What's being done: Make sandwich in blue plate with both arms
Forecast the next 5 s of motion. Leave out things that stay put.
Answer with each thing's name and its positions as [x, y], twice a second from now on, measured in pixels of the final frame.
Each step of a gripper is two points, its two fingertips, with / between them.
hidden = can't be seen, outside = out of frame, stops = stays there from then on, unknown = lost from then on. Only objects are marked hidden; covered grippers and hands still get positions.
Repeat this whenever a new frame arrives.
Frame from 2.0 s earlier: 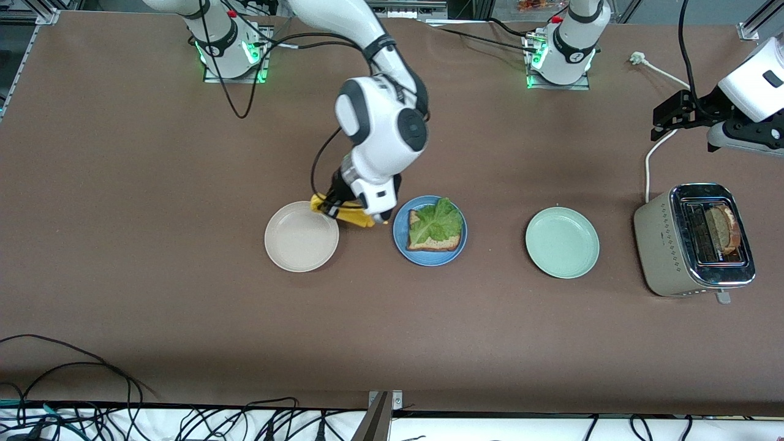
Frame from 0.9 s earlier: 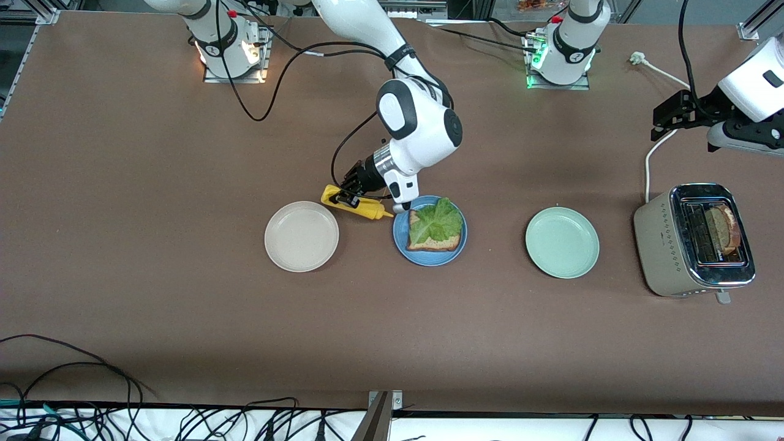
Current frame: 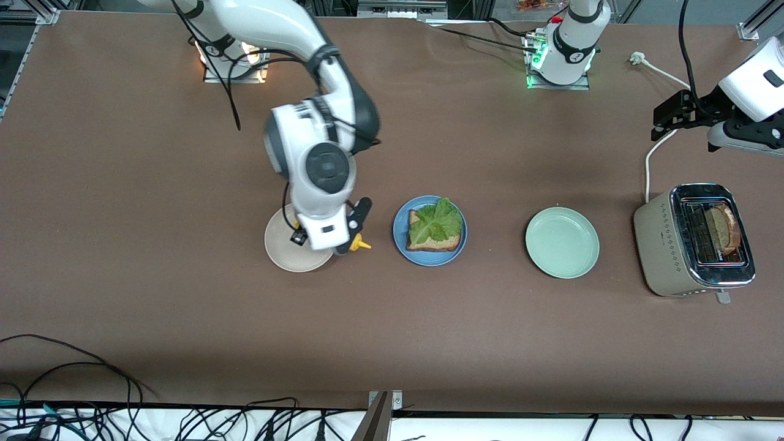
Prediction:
yellow mustard bottle: [342, 235] [297, 247] [243, 250] [226, 247] [228, 243] [229, 243] [236, 243] [238, 238] stops
robot's right gripper: [306, 229]/[309, 223] [275, 241]/[278, 234] [231, 250]/[232, 243] [233, 246]/[233, 240] [236, 248]/[236, 241] [238, 248]/[238, 242] [246, 248]/[246, 242] [244, 257]/[243, 234] [225, 264]/[225, 231] [186, 261]/[188, 227] [141, 243]/[153, 209]

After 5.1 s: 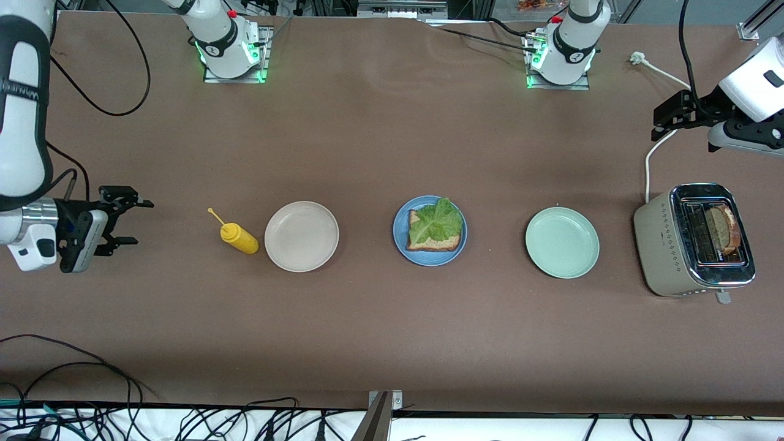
toasted bread slice: [719, 229] [719, 229] [719, 229] [719, 229] [719, 229] [719, 229] [719, 229] [719, 229] [719, 229] [726, 226] [741, 224]
robot's left gripper: [655, 136]/[708, 146] [655, 136]/[708, 146] [655, 136]/[708, 146] [656, 136]/[708, 146] [656, 136]/[708, 146] [671, 156]/[722, 163] [708, 220]/[756, 222] [721, 251]/[766, 252] [722, 240]/[748, 241] [728, 231]/[735, 231] [751, 225]/[758, 225]
robot's right gripper: [135, 239]/[150, 205] [109, 217]/[139, 192] [108, 185]/[148, 170] [100, 167]/[146, 158] [72, 168]/[126, 160] [51, 172]/[106, 167] [35, 165]/[90, 163] [26, 164]/[80, 163] [31, 160]/[85, 159] [39, 160]/[91, 157] [47, 159]/[97, 156]

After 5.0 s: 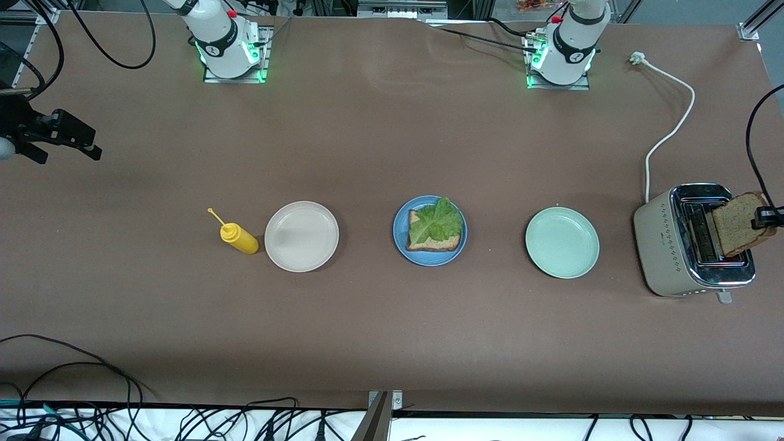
toasted bread slice: [741, 224] [684, 222] [627, 219] [499, 196] [460, 204] [434, 208] [431, 214] stops
robot's left gripper: [752, 225]/[759, 225] [732, 225]/[738, 226] [640, 219]/[645, 221] [507, 198]/[510, 200] [470, 208]/[473, 209] [437, 214]/[439, 215] [441, 219]/[443, 220] [442, 224]/[447, 228] [464, 237]/[477, 249] [511, 232]/[534, 246] [582, 212]/[617, 230]

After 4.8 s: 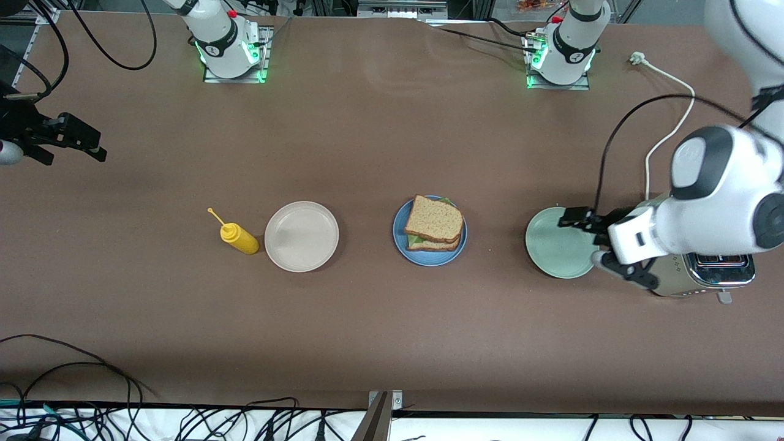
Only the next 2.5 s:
robot's left gripper: [558, 222]/[590, 239] [629, 189]/[674, 206] [655, 151]/[712, 165] [632, 145]/[683, 158] [639, 142]/[690, 154] [635, 141]/[684, 151]

